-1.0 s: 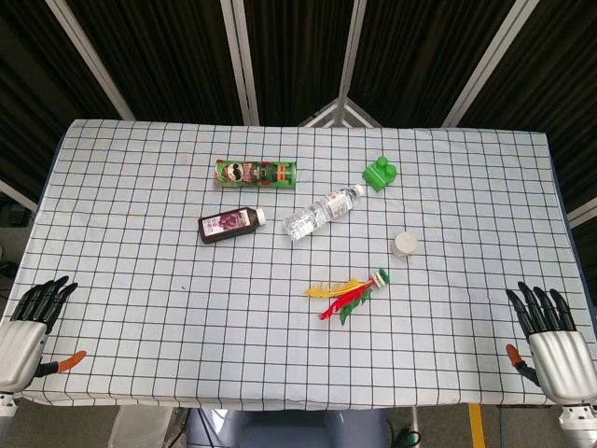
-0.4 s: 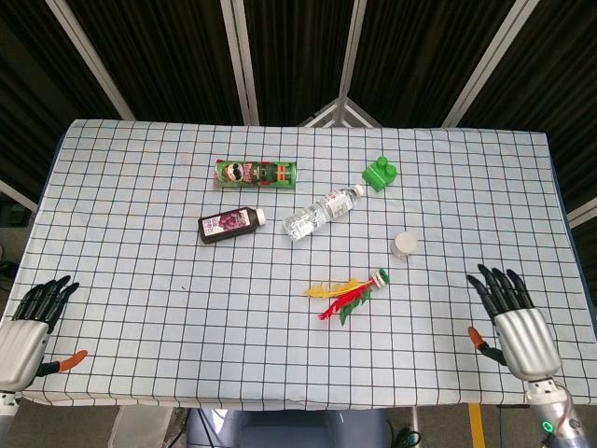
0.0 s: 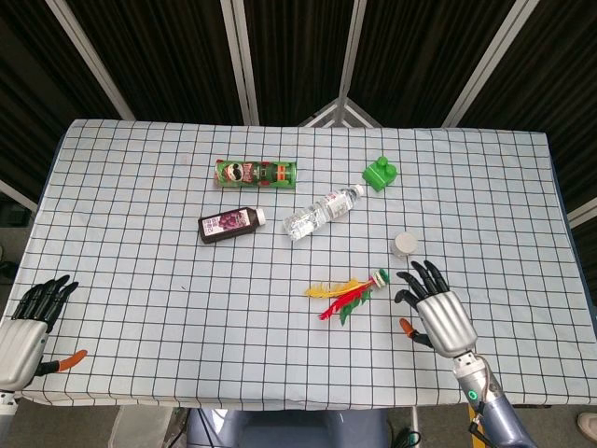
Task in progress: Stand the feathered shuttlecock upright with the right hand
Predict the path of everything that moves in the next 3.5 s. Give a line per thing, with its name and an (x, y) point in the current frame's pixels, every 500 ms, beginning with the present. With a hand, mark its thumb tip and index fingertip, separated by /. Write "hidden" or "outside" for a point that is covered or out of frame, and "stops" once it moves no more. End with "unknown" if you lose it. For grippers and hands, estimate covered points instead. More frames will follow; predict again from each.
feathered shuttlecock: (350, 292) (350, 292) (350, 292) (350, 292) (350, 292) (351, 296) (374, 279) (396, 267)
right robot hand: (402, 319)/(396, 301) (353, 320)/(349, 303) (337, 325)/(333, 312) (328, 322)/(325, 309) (323, 315)/(321, 312) (326, 311)/(326, 307) (379, 277)/(377, 270) (424, 259)/(422, 247)

